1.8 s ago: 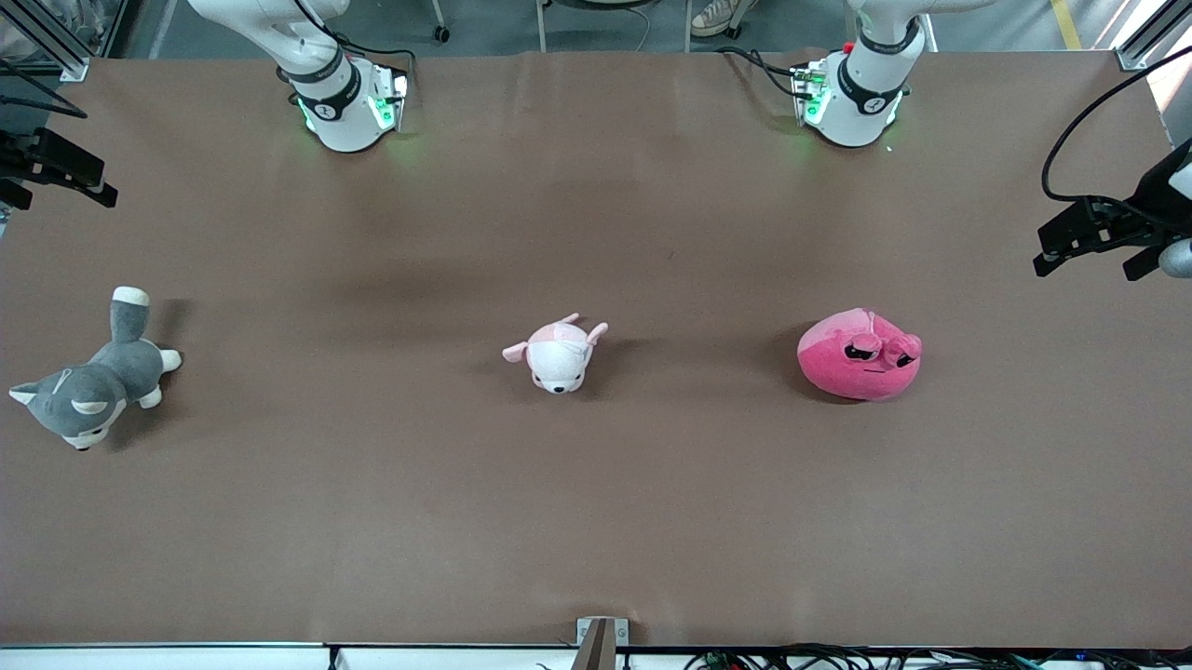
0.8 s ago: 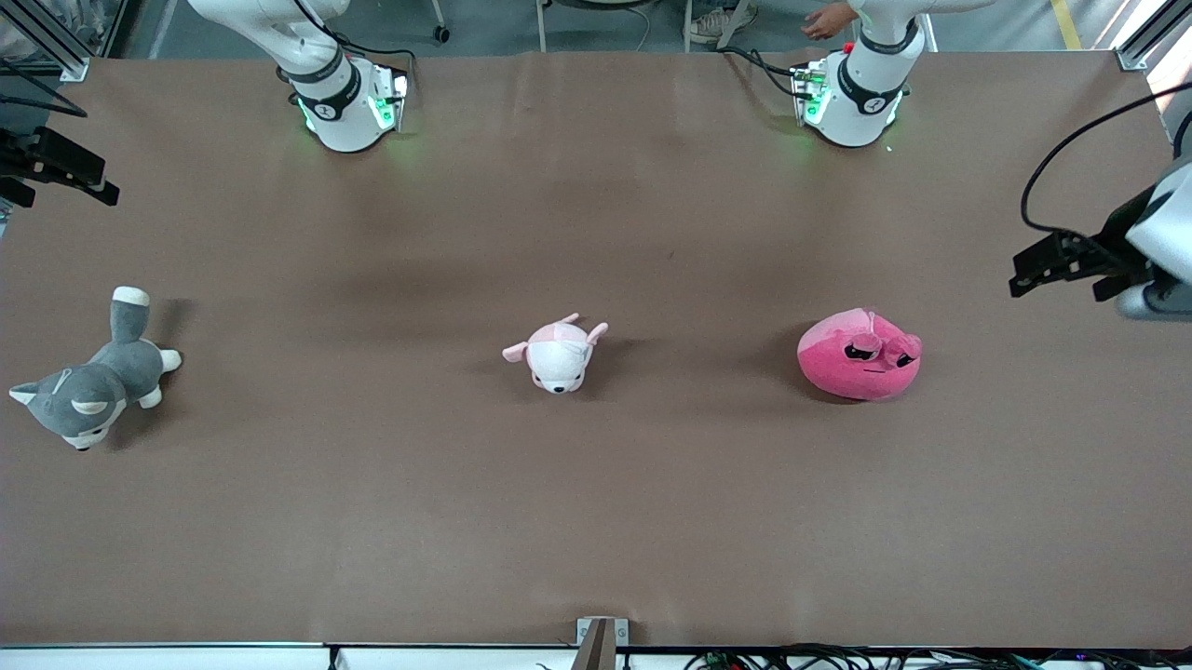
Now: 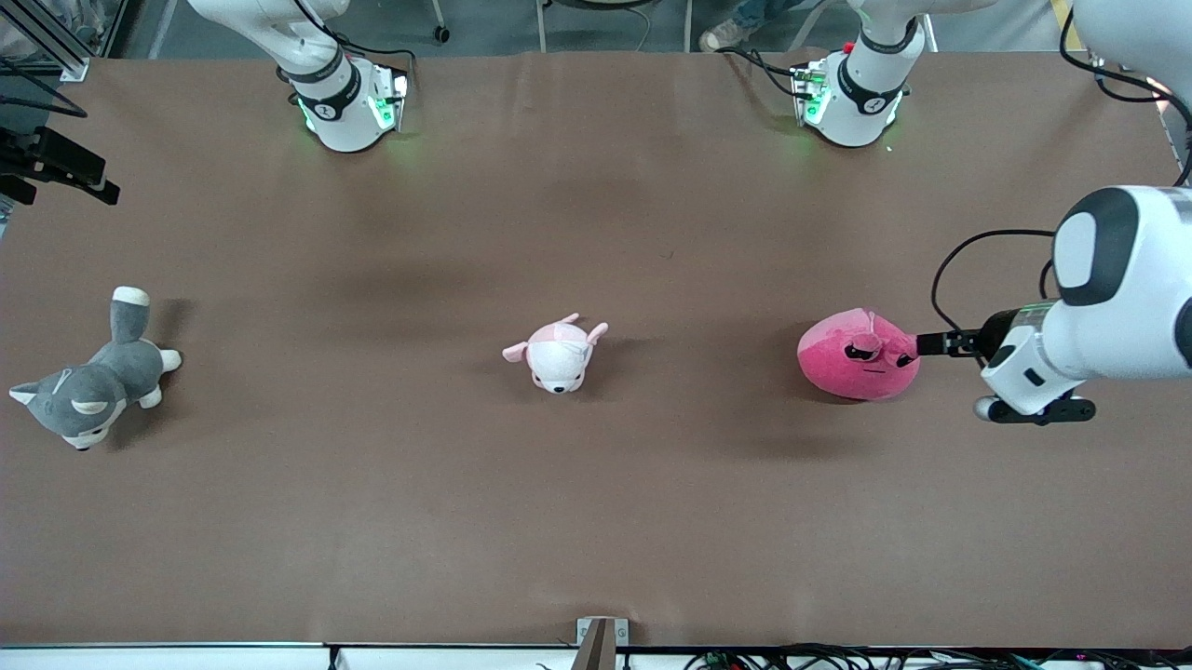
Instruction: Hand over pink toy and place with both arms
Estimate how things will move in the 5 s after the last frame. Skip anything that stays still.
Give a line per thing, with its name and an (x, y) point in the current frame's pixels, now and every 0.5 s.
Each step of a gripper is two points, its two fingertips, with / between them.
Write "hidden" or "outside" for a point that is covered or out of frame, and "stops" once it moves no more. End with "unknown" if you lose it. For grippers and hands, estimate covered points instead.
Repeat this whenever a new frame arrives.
bright pink round plush toy: (859, 356) (859, 356) (859, 356) (860, 356) (861, 356) (828, 344) (767, 325) (681, 300) (589, 273) (496, 246) (497, 247)
robot's left gripper: (921, 347)/(977, 345) (892, 356)/(945, 352) (884, 357)/(935, 353) (883, 354)/(931, 349) (893, 348)/(911, 347) (892, 344)/(899, 343) (811, 307)/(819, 305) (647, 239)/(654, 237) (530, 228)/(537, 226) (495, 207)/(503, 206) (496, 209)/(504, 208)
robot's right gripper: (36, 197)/(114, 197) (36, 196)/(114, 197) (36, 196)/(114, 197) (37, 196)/(115, 196) (36, 194)/(114, 195) (31, 193)/(110, 194) (30, 201)/(108, 203) (51, 259)/(122, 265) (78, 262)/(137, 285) (203, 236)/(248, 280) (330, 225)/(366, 276)

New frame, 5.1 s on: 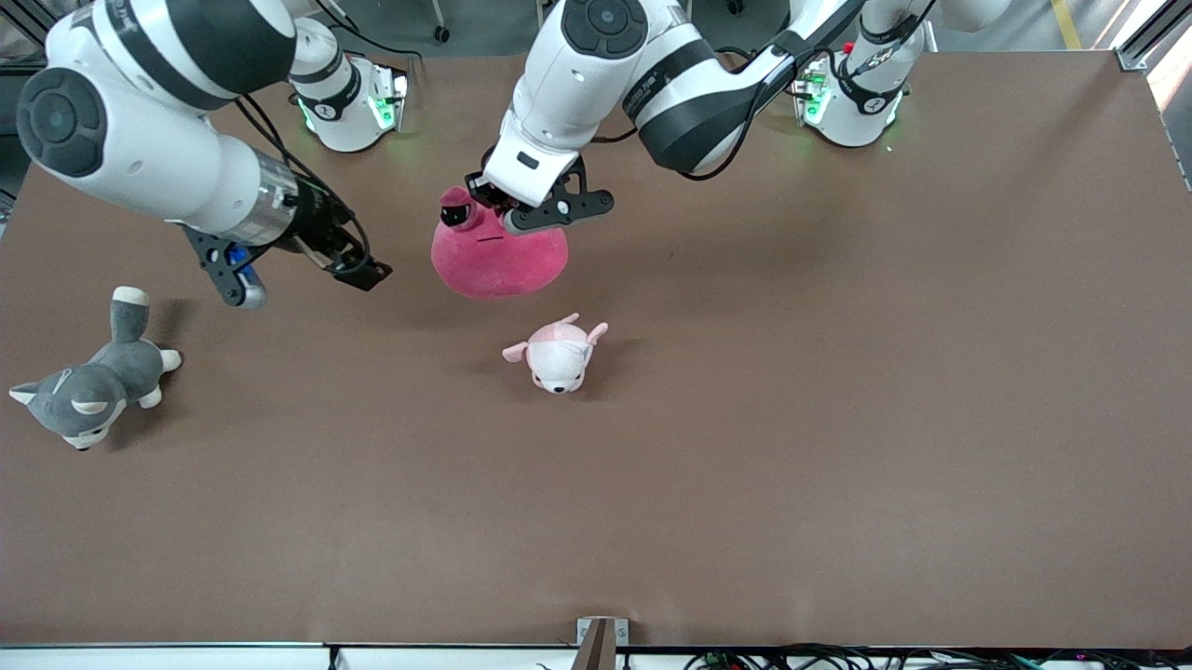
bright pink round plush toy: (497, 247) (499, 249) (499, 249) (503, 250) (509, 251) (509, 251) (472, 255) (388, 295) (357, 319) (335, 326) (333, 328)
robot's left gripper: (496, 209)/(504, 208) (496, 210)/(504, 209) (497, 210)/(504, 209) (497, 212)/(505, 211) (497, 213)/(505, 211) (496, 213)/(506, 211) (485, 210)/(538, 200) (557, 167)/(624, 155) (750, 155)/(830, 153) (911, 170)/(995, 176) (1019, 239)/(1098, 252)
robot's right gripper: (350, 220)/(385, 272) (428, 202)/(459, 254) (443, 186)/(474, 237) (447, 176)/(475, 219) (458, 189)/(471, 208) (464, 198)/(467, 204) (451, 208)/(455, 213) (359, 257)/(363, 262) (313, 279)/(317, 283) (277, 298)/(296, 316) (181, 329)/(232, 346)

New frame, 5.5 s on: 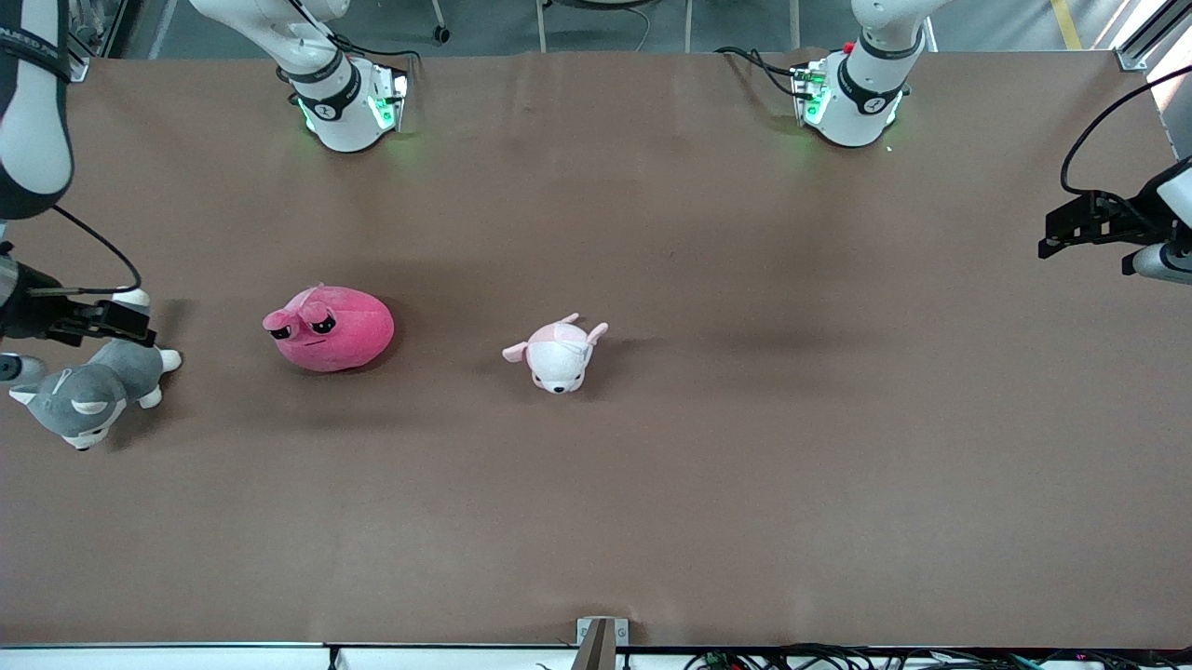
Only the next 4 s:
robot's left gripper: (1043, 253)/(1121, 267) (1059, 254)/(1141, 267) (1063, 256)/(1146, 265) (1063, 266)/(1144, 266) (1062, 268)/(1144, 268) (1049, 270)/(1131, 271) (1049, 270)/(1131, 271) (1052, 264)/(1136, 266) (1057, 266)/(1140, 267)
robot's right gripper: (83, 340)/(150, 341) (49, 337)/(121, 338) (52, 280)/(124, 280) (21, 230)/(98, 229) (29, 211)/(109, 207) (29, 209)/(109, 206) (31, 207)/(110, 203) (37, 204)/(115, 201) (39, 201)/(116, 199)

